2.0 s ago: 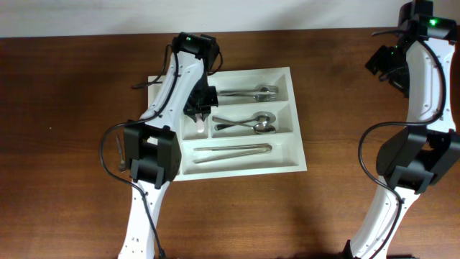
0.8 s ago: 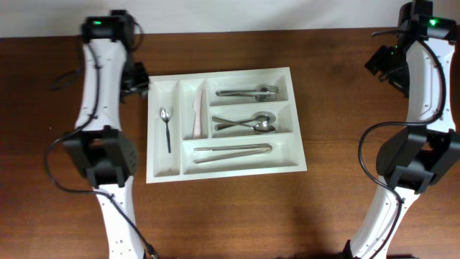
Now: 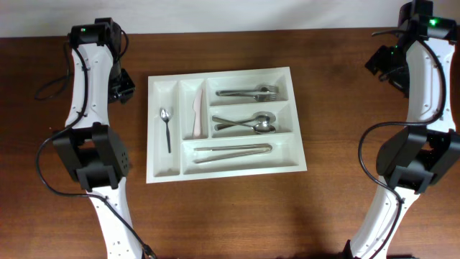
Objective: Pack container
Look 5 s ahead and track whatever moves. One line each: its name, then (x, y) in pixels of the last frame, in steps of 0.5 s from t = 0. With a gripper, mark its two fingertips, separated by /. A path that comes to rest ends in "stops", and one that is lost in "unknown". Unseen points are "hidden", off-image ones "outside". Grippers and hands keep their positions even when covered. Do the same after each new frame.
small dark metal teaspoon: hidden hidden (121, 154) (121, 154) (121, 154) (121, 154) (121, 154) hidden hidden (119, 117) (160, 114)
robot's left gripper: (108, 108)/(123, 103) (109, 136)/(124, 128) (115, 178)/(132, 168) (115, 170)/(135, 159) (120, 166)/(132, 159) (115, 172)/(133, 161) (121, 171)/(131, 165) (123, 170)/(130, 166) (119, 157)/(126, 153) (119, 130)/(127, 127) (159, 127)/(166, 125)

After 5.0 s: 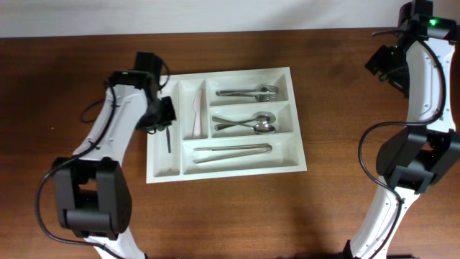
small dark metal teaspoon: (160, 114) (167, 119) (172, 122) stops
robot's left gripper: (159, 127)/(166, 125) (154, 128)/(170, 124) (119, 126)/(147, 116) (73, 139)/(104, 118) stops
robot's right gripper: (376, 72)/(405, 93) (376, 72)/(405, 93) (376, 72)/(405, 93) (376, 72)/(405, 93) (376, 72)/(405, 93) (354, 51)/(392, 74) (349, 143)/(388, 162) (348, 145)/(383, 155) (326, 162)/(362, 162) (315, 168)/(350, 165) (315, 169)/(352, 164)

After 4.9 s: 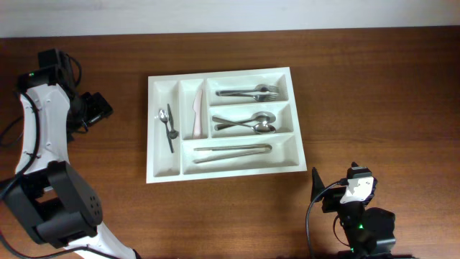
robot's left gripper: (74, 139)/(106, 118) (74, 139)/(106, 118) (74, 139)/(106, 118) (66, 112)/(97, 90) (66, 63)/(112, 51) (99, 133)/(139, 125) (106, 158)/(145, 152) (108, 168)/(146, 161) (109, 168)/(147, 162) (109, 168)/(147, 162) (89, 174)/(128, 163)

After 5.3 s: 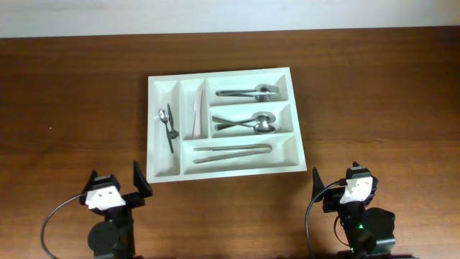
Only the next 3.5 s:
robot's left gripper: (96, 172)/(135, 162) (106, 168)/(144, 162) stops

